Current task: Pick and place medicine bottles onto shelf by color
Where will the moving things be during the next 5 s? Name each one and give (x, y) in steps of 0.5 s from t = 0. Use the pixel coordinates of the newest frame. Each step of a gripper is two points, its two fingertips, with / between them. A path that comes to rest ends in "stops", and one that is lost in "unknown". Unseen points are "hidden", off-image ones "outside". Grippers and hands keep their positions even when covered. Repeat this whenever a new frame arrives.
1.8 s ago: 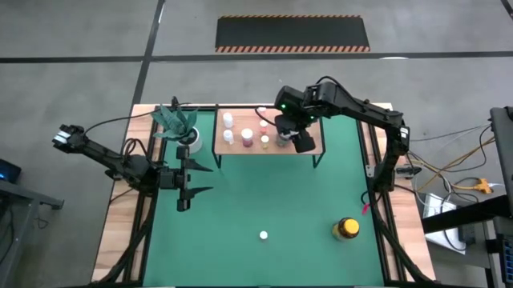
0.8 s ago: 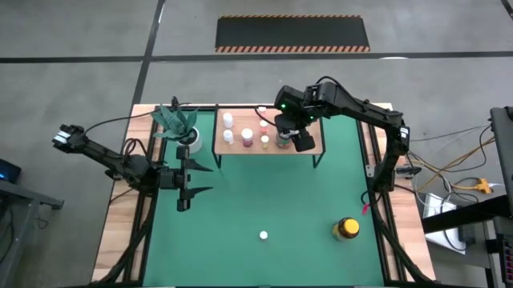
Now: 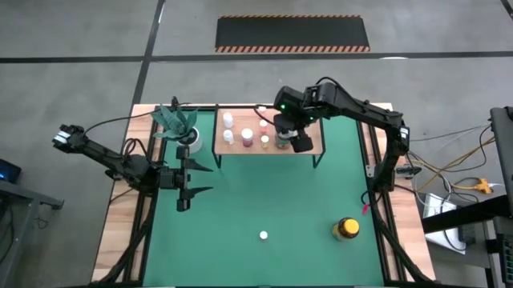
robot's left gripper: (213, 172)/(213, 186) (213, 172)/(213, 186) (213, 172)/(213, 186) (213, 172)/(213, 186) (213, 172)/(213, 186) (213, 172)/(213, 186) (213, 172)/(213, 186) (213, 172)/(213, 186) (213, 172)/(213, 186) (214, 172)/(214, 187) (230, 191)/(227, 205)
robot's right gripper: (288, 139)/(284, 122) (287, 143)/(283, 127) (285, 138)/(282, 124) (293, 150)/(291, 145) (288, 144)/(288, 144) (284, 140)/(284, 140) (283, 138)/(283, 138) (293, 140)/(292, 140) (286, 159)/(286, 159) (273, 215)/(273, 215) (273, 229)/(272, 224)

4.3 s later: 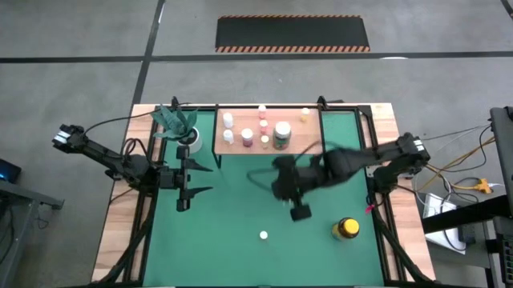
small orange bottle with white cap: (263, 236) (263, 236) (263, 236) hidden hidden (273, 217) (293, 159) hidden hidden hidden hidden
robot's left gripper: (213, 172)/(213, 186) (224, 184)/(221, 199) (232, 191)/(229, 206) (228, 189)/(226, 204) (228, 188)/(225, 203) (223, 184)/(222, 199) (216, 174)/(217, 189) (215, 167)/(218, 182) stops
robot's right gripper: (276, 194)/(276, 194) (270, 224)/(270, 223) (270, 241)/(266, 228) (264, 243)/(261, 230) (261, 240)/(260, 234) (267, 231)/(266, 225) (283, 162)/(285, 156) (309, 133)/(312, 129) (304, 140)/(307, 136) (303, 139)/(308, 134) (299, 120)/(304, 115)

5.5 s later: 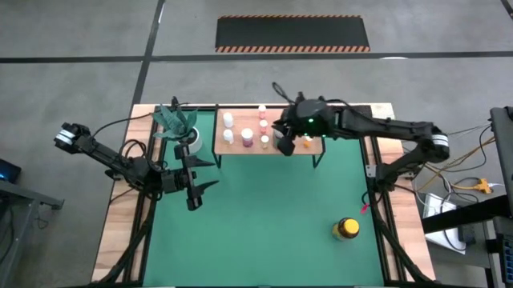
green bottle with white cap: (281, 135) (286, 135) (291, 135) stops
robot's left gripper: (215, 165)/(218, 180) (215, 165)/(218, 180) (215, 165)/(218, 180) (223, 179)/(222, 194) (245, 203)/(241, 218) (256, 208)/(253, 222) (257, 207)/(254, 221) (257, 205)/(255, 219) stops
robot's right gripper: (272, 125)/(273, 124) (279, 125)/(279, 124) (284, 126)/(284, 125) (276, 147)/(276, 146) (283, 205)/(283, 204) (286, 213)/(286, 212) (286, 213)/(286, 212) (286, 213)/(286, 212) (286, 213)/(286, 212) (286, 216)/(284, 209) (287, 220)/(283, 205)

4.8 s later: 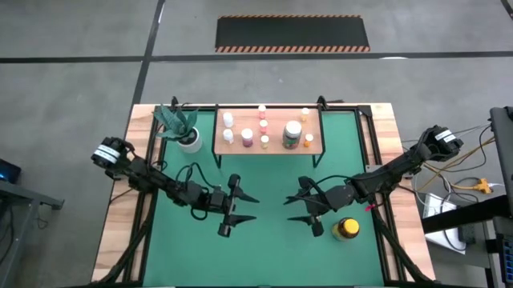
brown bottle with yellow cap: (345, 229) (345, 229) (345, 229) (345, 229) (345, 229) (345, 228) (335, 229) (303, 226) (271, 198) (259, 189) (258, 188)
robot's left gripper: (258, 203)/(256, 217) (259, 203)/(256, 217) (259, 203)/(256, 217) (258, 201)/(256, 215) (258, 200)/(256, 215) (258, 200)/(256, 215) (253, 191)/(253, 206) (244, 183)/(244, 197) (229, 183)/(229, 198) (223, 187)/(222, 202) (225, 189)/(224, 203)
robot's right gripper: (287, 219)/(284, 206) (288, 221)/(283, 204) (287, 220)/(284, 205) (326, 210)/(334, 199) (351, 233)/(364, 220) (347, 236)/(359, 224) (340, 234)/(348, 226) (310, 231)/(316, 222) (273, 199)/(278, 189) (260, 194)/(264, 182) (267, 198)/(267, 181)

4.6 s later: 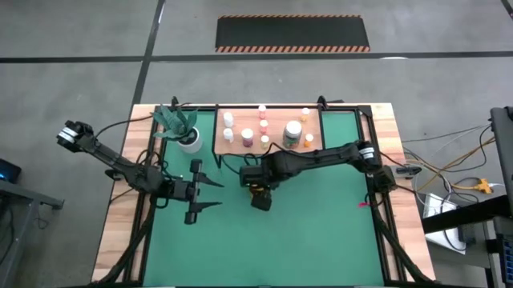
robot's right gripper: (260, 194)/(264, 179) (265, 203)/(265, 187) (250, 210)/(248, 194) (253, 198)/(254, 181) (254, 196)/(257, 177) (254, 194)/(258, 177) (255, 193)/(257, 182) (257, 199)/(258, 187) (254, 198)/(255, 187) (252, 193)/(255, 182) (255, 194)/(258, 181)

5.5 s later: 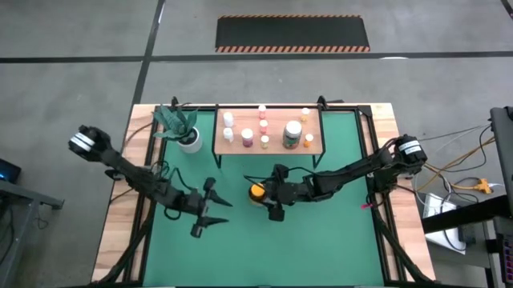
brown bottle with yellow cap: (257, 194) (257, 194) (257, 194) (257, 173) (257, 152) (261, 130) (277, 105) (281, 101) (280, 107) stops
robot's left gripper: (231, 207)/(228, 220) (238, 208)/(235, 221) (237, 197)/(236, 210) (225, 185)/(226, 200) (214, 176)/(215, 191) (208, 171)/(212, 185) (208, 167)/(213, 181) stops
robot's right gripper: (258, 200)/(260, 183) (255, 199)/(257, 183) (255, 197)/(256, 186) (268, 198)/(268, 186) (266, 176)/(267, 163) (261, 115)/(266, 104) (278, 79)/(285, 72) (277, 91)/(283, 84) (274, 98)/(280, 90) (275, 102)/(283, 92) (278, 92)/(283, 84)

